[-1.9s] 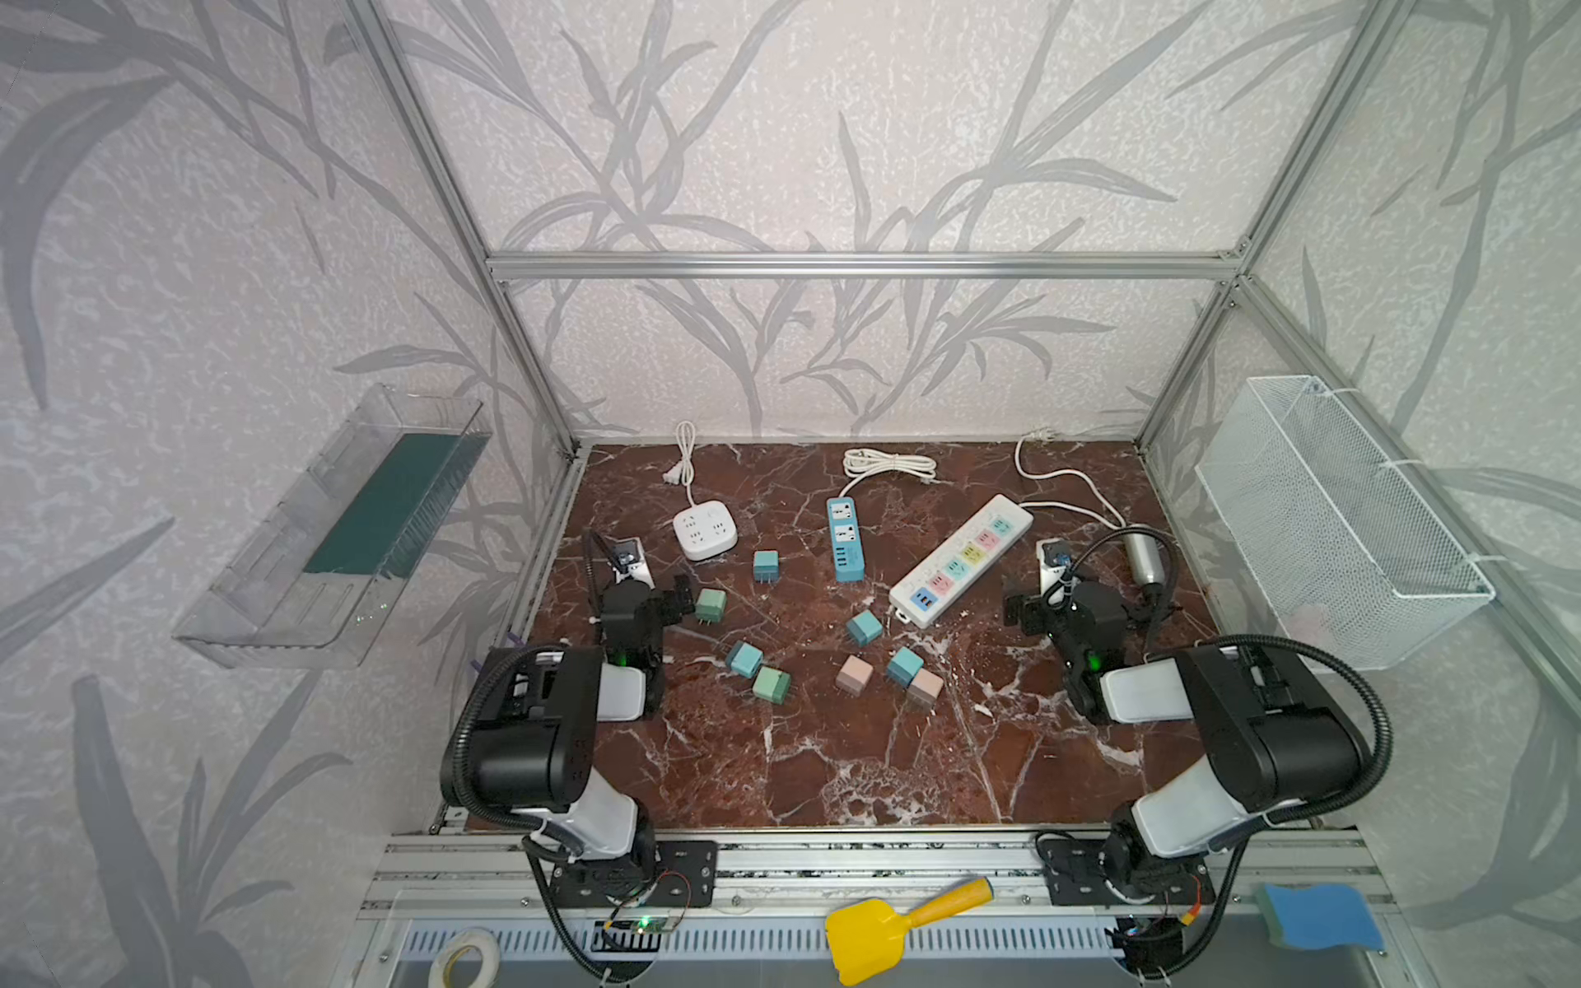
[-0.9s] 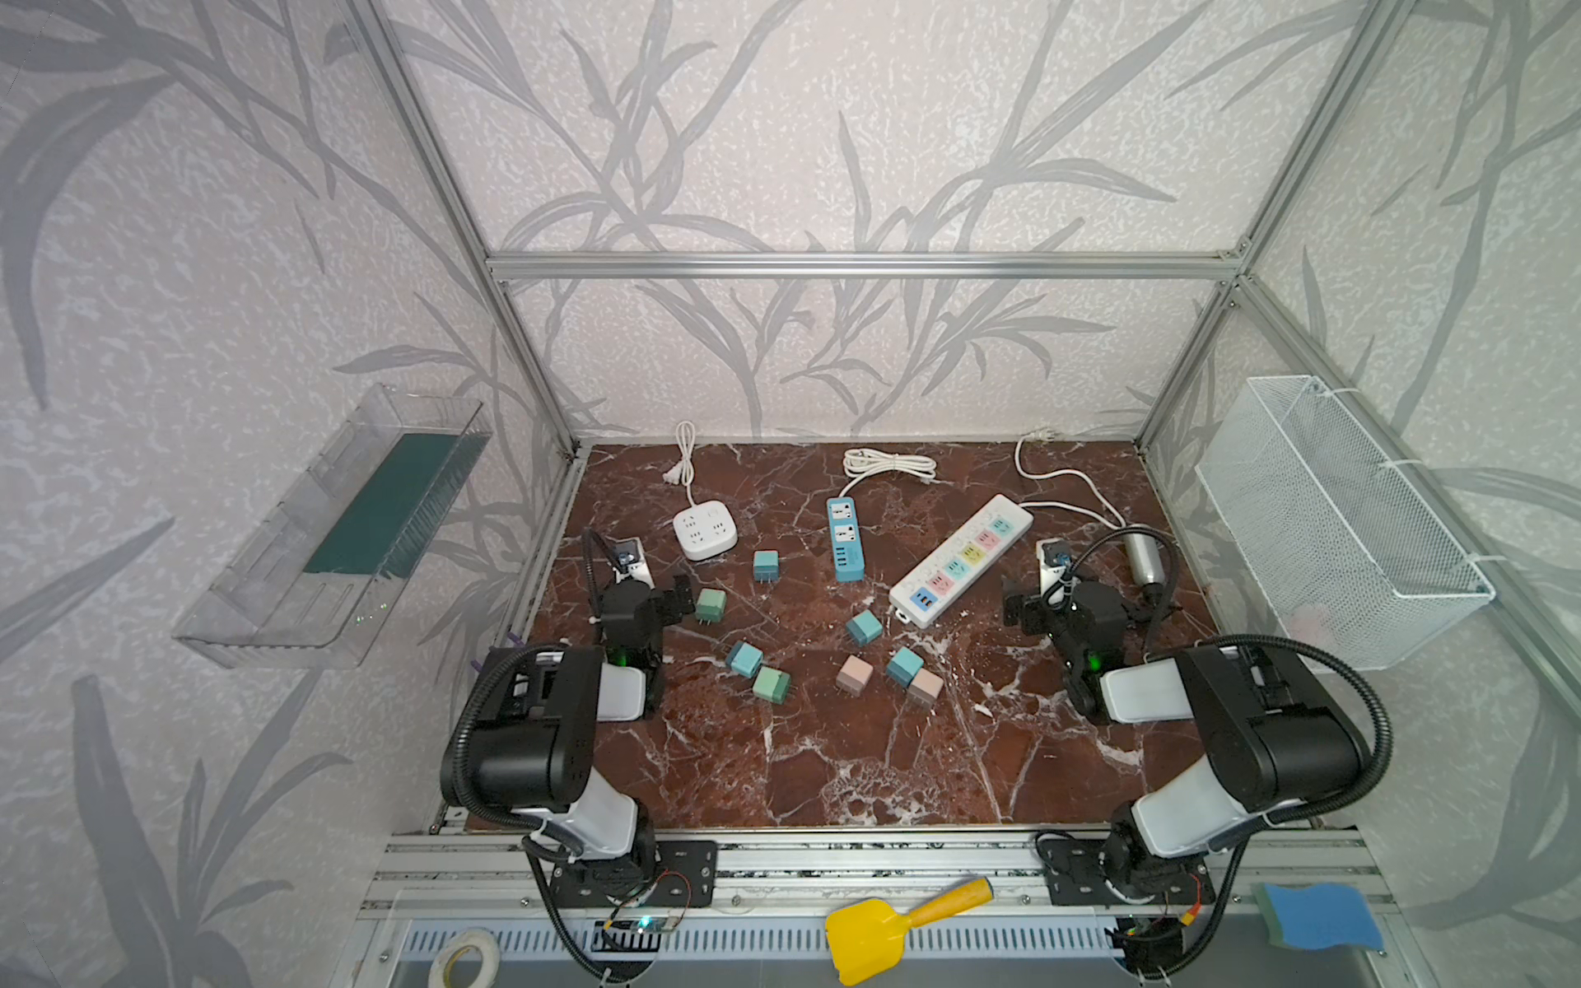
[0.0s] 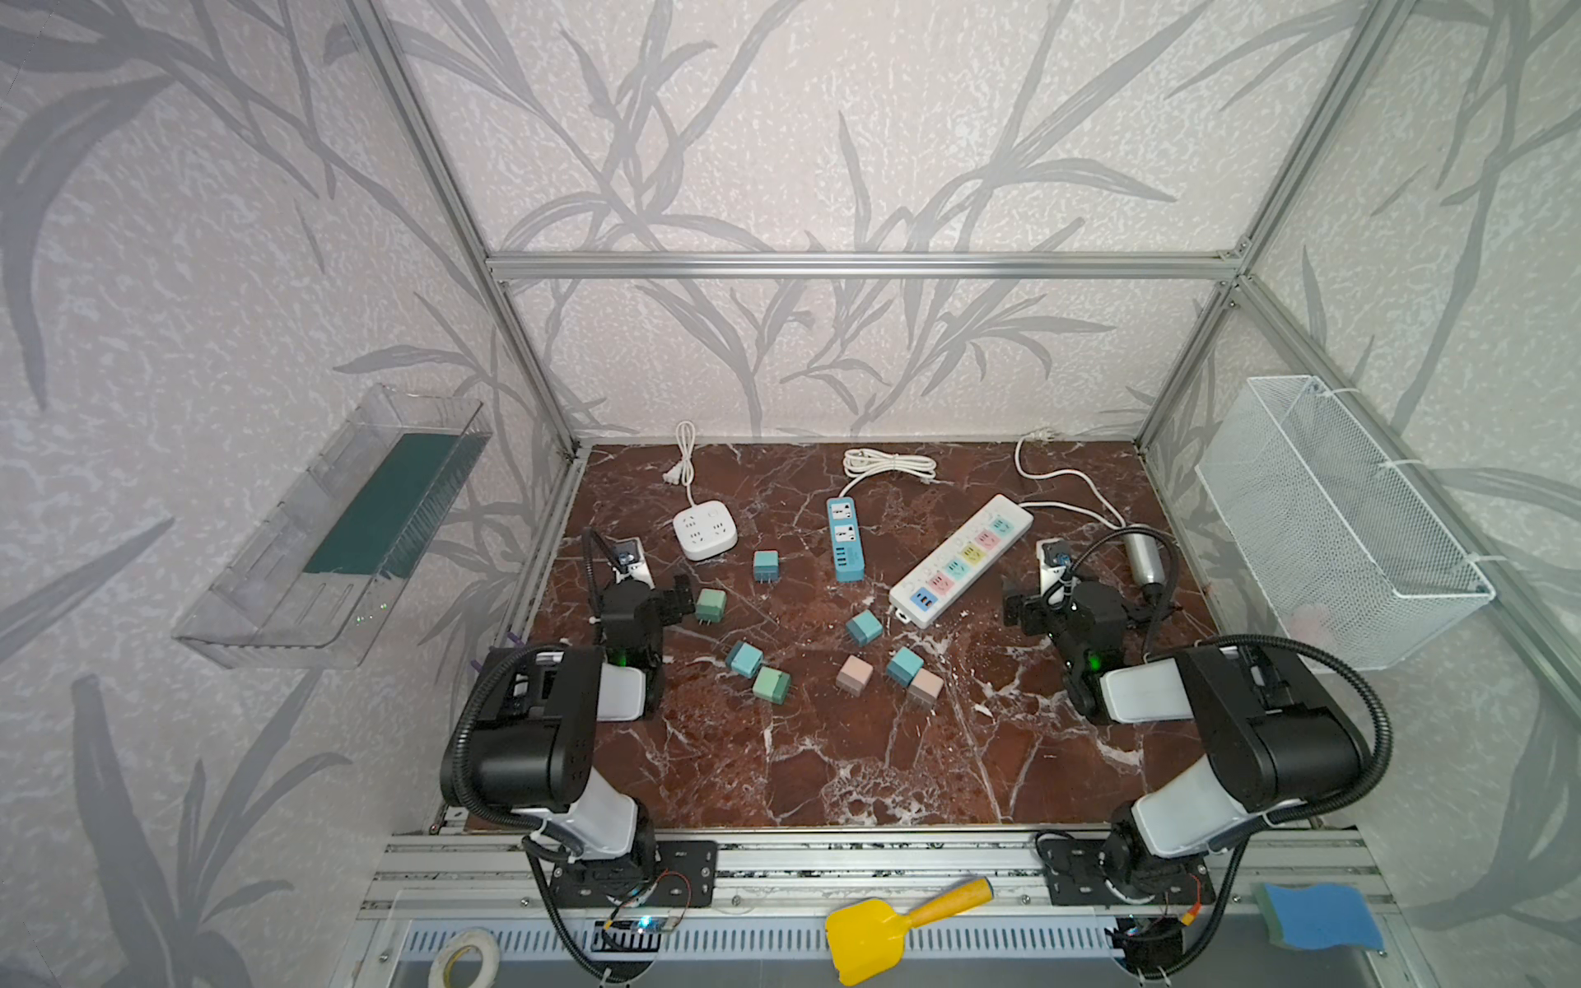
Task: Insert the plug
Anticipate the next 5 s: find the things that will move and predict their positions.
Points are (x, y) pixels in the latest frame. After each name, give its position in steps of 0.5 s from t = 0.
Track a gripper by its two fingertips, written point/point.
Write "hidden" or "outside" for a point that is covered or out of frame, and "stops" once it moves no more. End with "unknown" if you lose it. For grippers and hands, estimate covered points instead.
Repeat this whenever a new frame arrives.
long white power strip with coloured sockets: (961, 558) (961, 558) (961, 558) (961, 558) (961, 558) (961, 558) (961, 558) (961, 558) (961, 560) (971, 575) (988, 591)
robot's left gripper: (616, 579)/(675, 568) (616, 579)/(675, 568) (616, 579)/(675, 568) (586, 500)/(651, 479) (655, 485)/(687, 453) (752, 519)/(799, 491) (759, 526)/(804, 497) (733, 519)/(772, 483) (735, 516)/(774, 480) (740, 512)/(780, 478) (751, 516)/(794, 485)
robot's right gripper: (1004, 578)/(1063, 568) (1004, 578)/(1063, 568) (1004, 578)/(1063, 568) (1028, 504)/(1095, 503) (1013, 538)/(1070, 556) (968, 537)/(1026, 559) (932, 534)/(988, 549) (928, 553)/(986, 557) (911, 544)/(968, 544) (921, 588)/(978, 576) (952, 623)/(1012, 611)

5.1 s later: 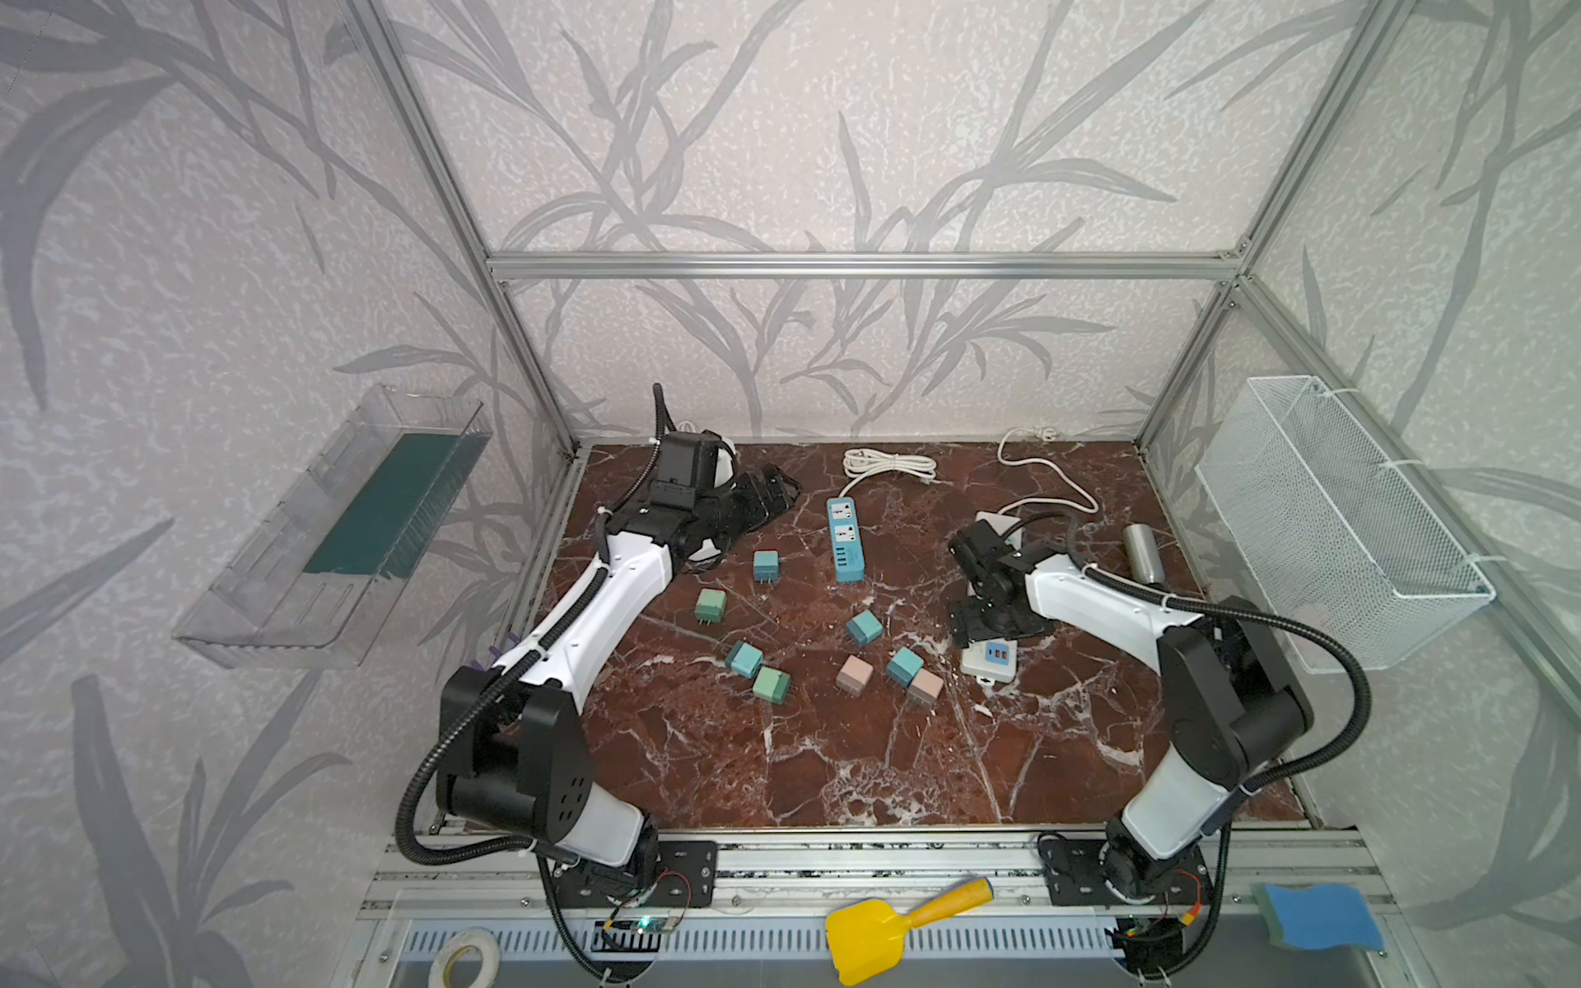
long white power strip with coloured sockets: (993, 595) (996, 602) (996, 606) (996, 629) (996, 641) stops
robot's left gripper: (759, 519)/(804, 490) (774, 527)/(821, 502) (772, 532)/(820, 508) (781, 535)/(828, 512) (795, 536)/(846, 522) (828, 557)/(877, 567) (817, 581)/(861, 599) (836, 623)/(865, 636) (836, 673)/(874, 693) stops
robot's right gripper: (965, 635)/(1025, 625) (964, 631)/(1023, 633) (964, 632)/(1019, 639) (972, 675)/(1022, 677) (979, 677)/(1043, 680) (1025, 646)/(1049, 646) (1003, 642)/(1032, 642) (985, 650)/(1023, 651) (976, 629)/(1020, 627) stops

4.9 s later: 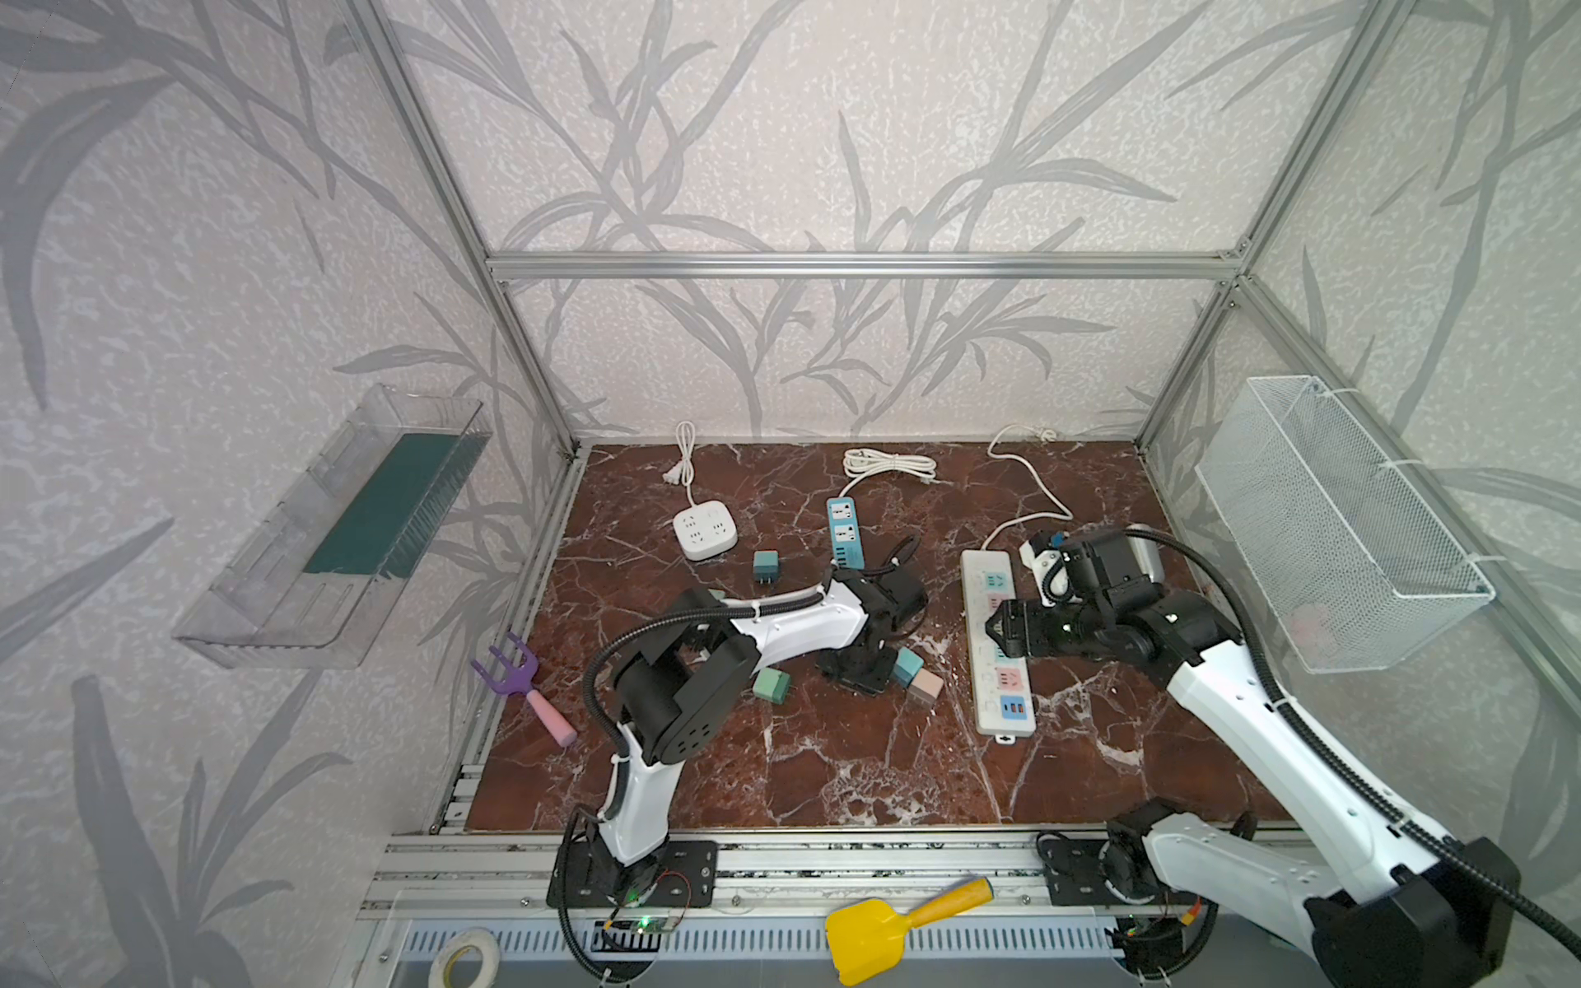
pink cube plug: hidden (892, 603) (907, 595) (914, 606) (917, 610) (921, 610) (932, 602) (965, 578) (1000, 557) (997, 570) (997, 573)
robot's left gripper: (845, 681)/(868, 690) (874, 607)/(895, 621) (897, 596)/(915, 614) (909, 602)/(925, 623) (913, 604)/(929, 626) (913, 609)/(928, 631) (907, 597)/(932, 633) (819, 505)/(881, 528) (785, 509)/(849, 521) stops
robot's right gripper: (987, 628)/(1031, 627) (986, 606)/(1030, 605) (965, 585)/(991, 583) (922, 596)/(947, 591) (907, 597)/(933, 592) (904, 610)/(926, 606) (907, 612)/(920, 609) (955, 560)/(971, 558) (993, 544)/(1009, 545) (987, 565)/(1003, 566) (991, 563)/(1007, 564)

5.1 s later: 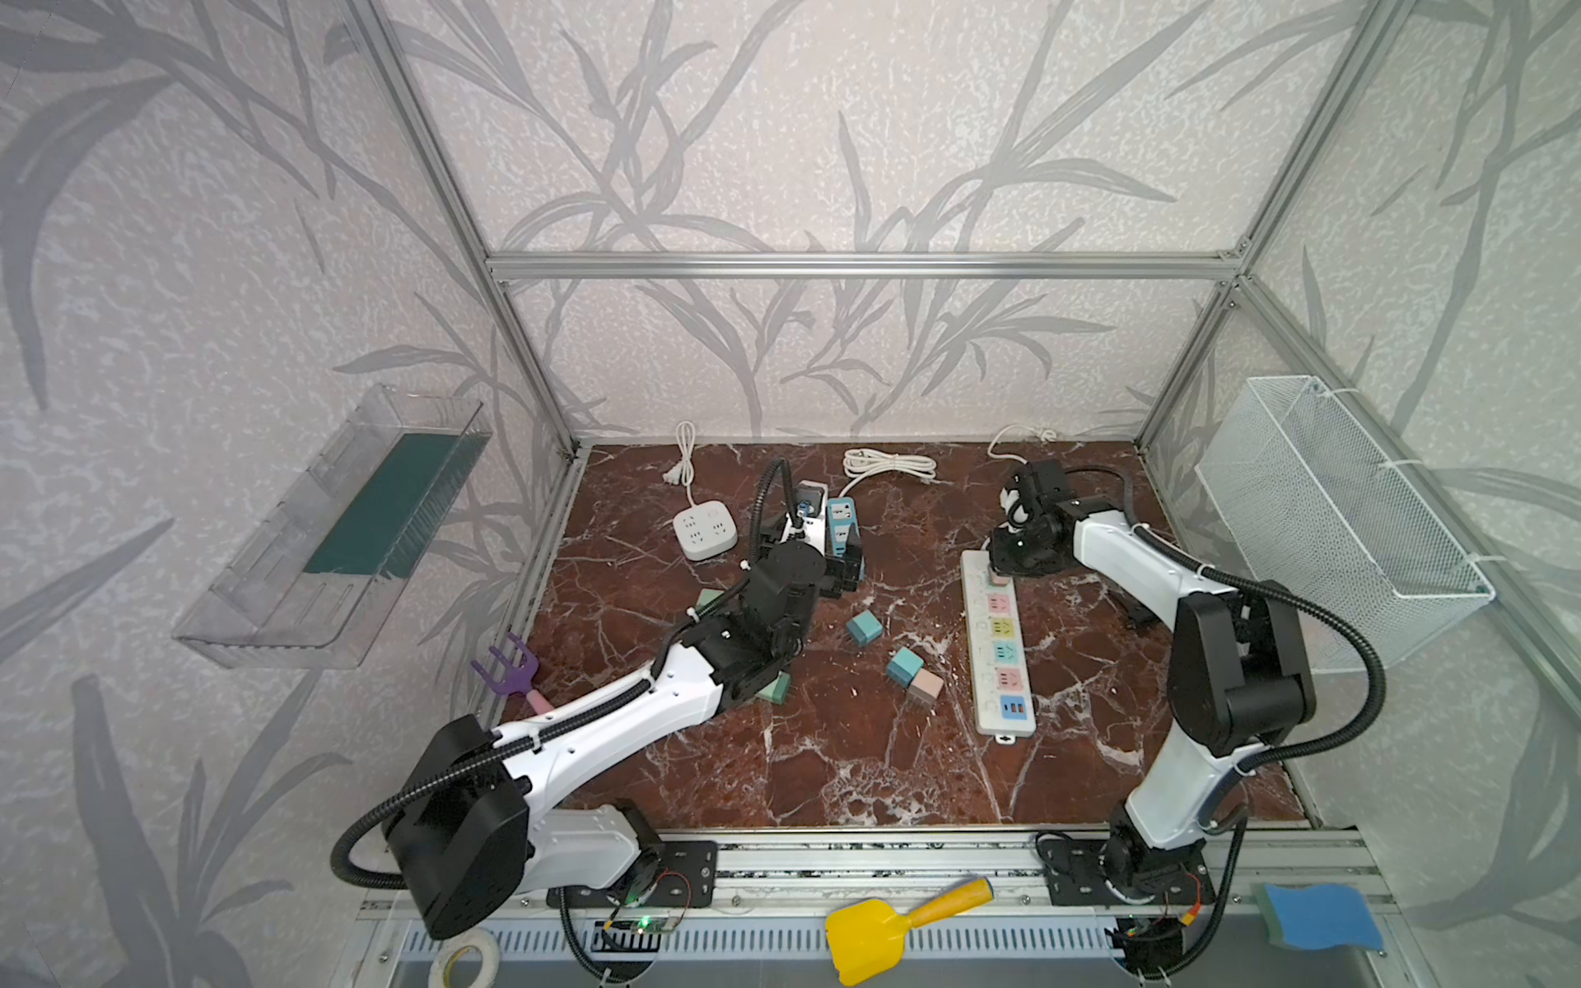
robot's right gripper: (993, 563)/(1009, 564) (992, 567)/(1007, 568) (991, 570)/(1007, 571) (989, 571)/(1006, 572) (988, 567)/(1023, 568) (995, 566)/(1028, 569) (1014, 553)/(1047, 558) (1006, 570)/(1036, 574) (1006, 570)/(1035, 575) (1002, 570)/(1034, 576) (1055, 597)/(1074, 606)

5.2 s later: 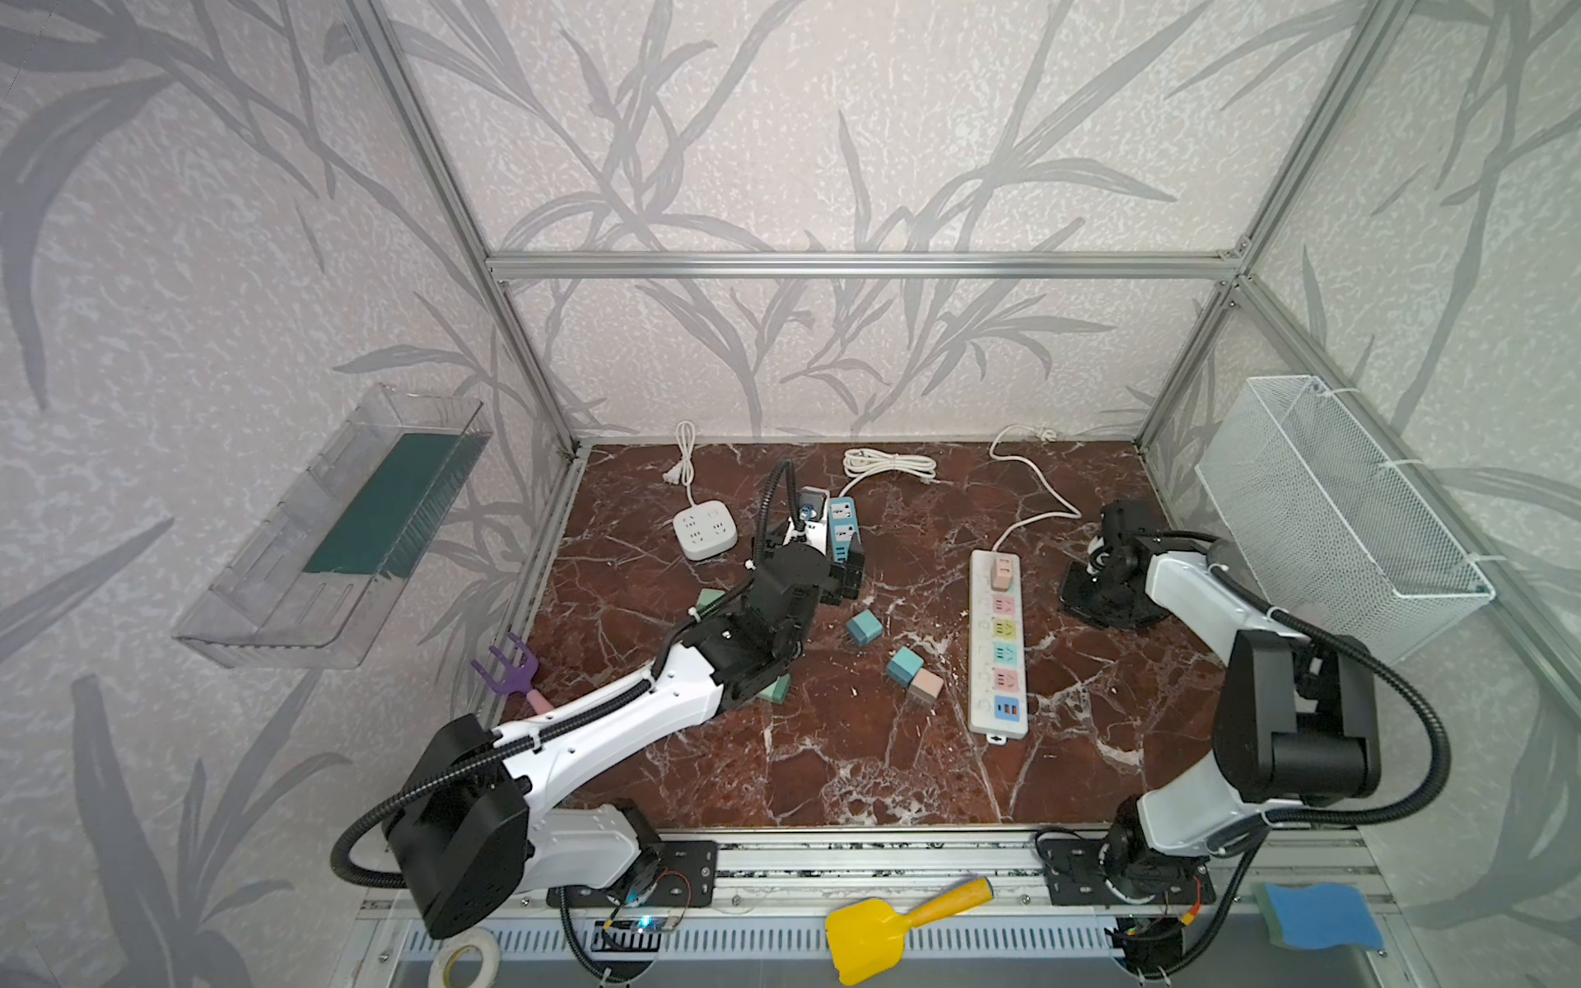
robot's left gripper: (790, 523)/(855, 537) (787, 520)/(853, 535) (784, 515)/(851, 531) (806, 529)/(863, 553) (837, 583)/(875, 625) (845, 617)/(873, 651) (853, 622)/(873, 646) (851, 632)/(870, 653) (848, 628)/(872, 652) (853, 629)/(873, 648) (857, 623)/(875, 638)
robot's right gripper: (1056, 608)/(1069, 615) (1039, 614)/(1054, 623) (1002, 589)/(1018, 598) (1023, 580)/(1046, 590) (1038, 616)/(1077, 631) (1026, 630)/(1059, 644) (1023, 626)/(1051, 639) stops

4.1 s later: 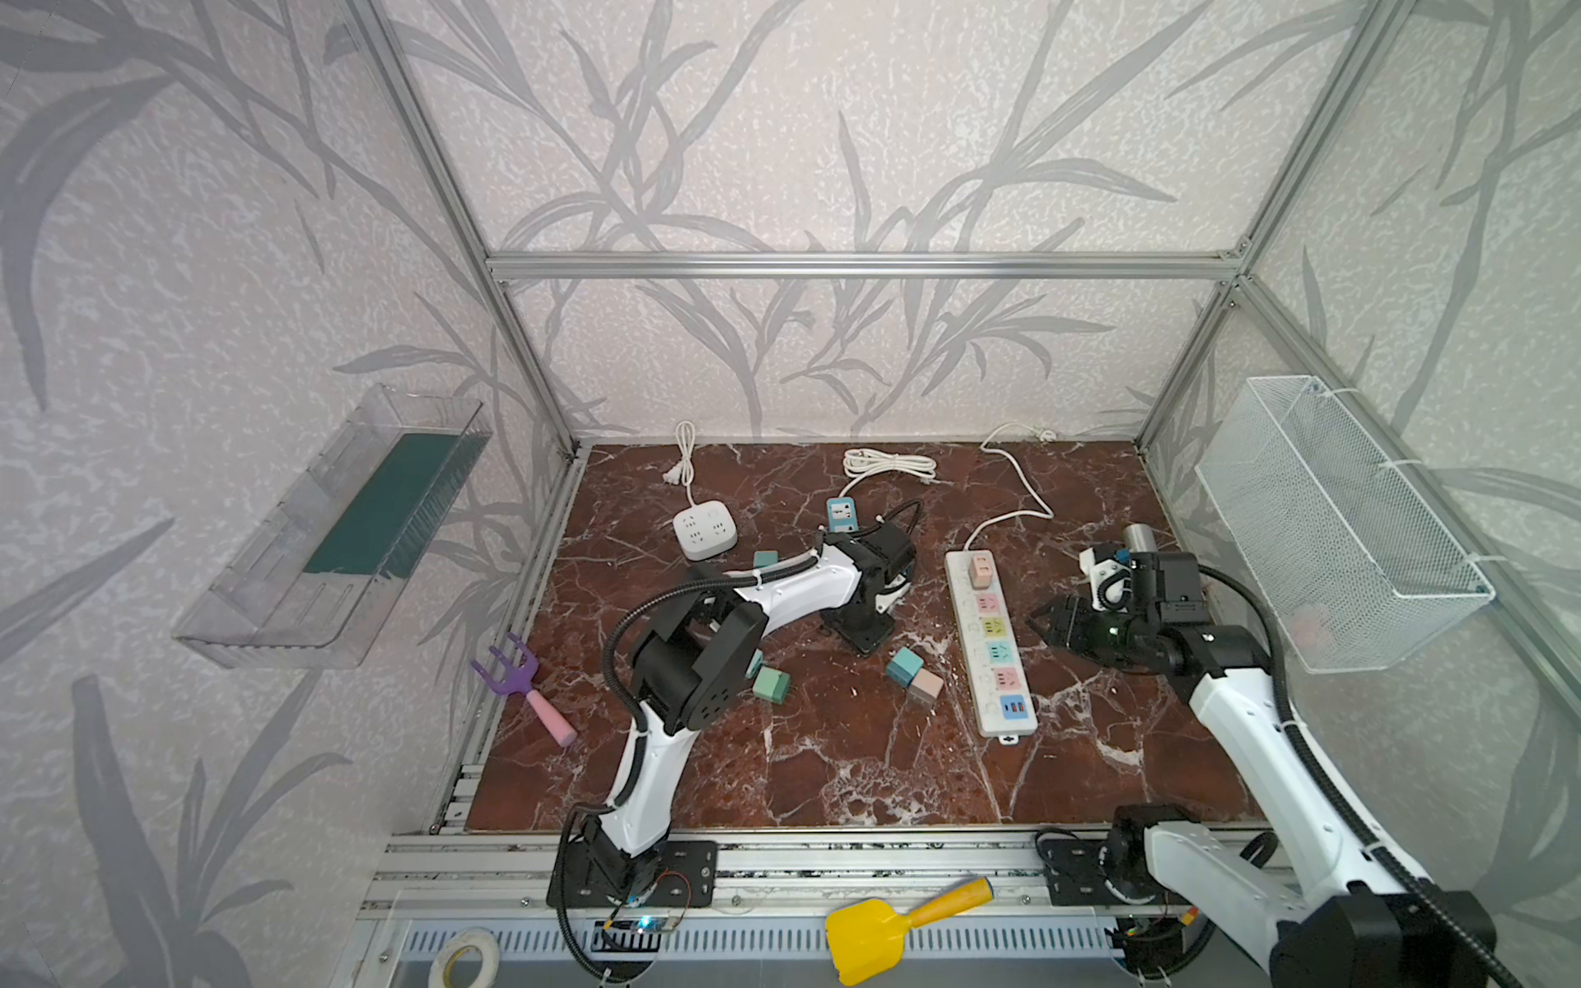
teal cube plug: hidden hidden hidden (917, 594) (946, 615) (949, 617) (969, 610) (989, 603) (1004, 597) (996, 593) (991, 590)
robot's left gripper: (849, 628)/(873, 651) (854, 630)/(872, 647) (860, 613)/(879, 628) (912, 587)/(931, 605) (940, 604)/(955, 629) (940, 603)/(954, 629) (939, 604)/(953, 630) (864, 521)/(922, 558) (753, 524)/(814, 517) (760, 533)/(819, 524) (762, 534)/(820, 525)
robot's right gripper: (1026, 619)/(1053, 631) (1024, 619)/(1052, 631) (1019, 613)/(1045, 624) (998, 587)/(1022, 590) (953, 596)/(977, 593) (941, 612)/(964, 609) (937, 609)/(949, 608) (974, 597)/(990, 594) (999, 588)/(1016, 586) (990, 591)/(1007, 589) (985, 589)/(1001, 587)

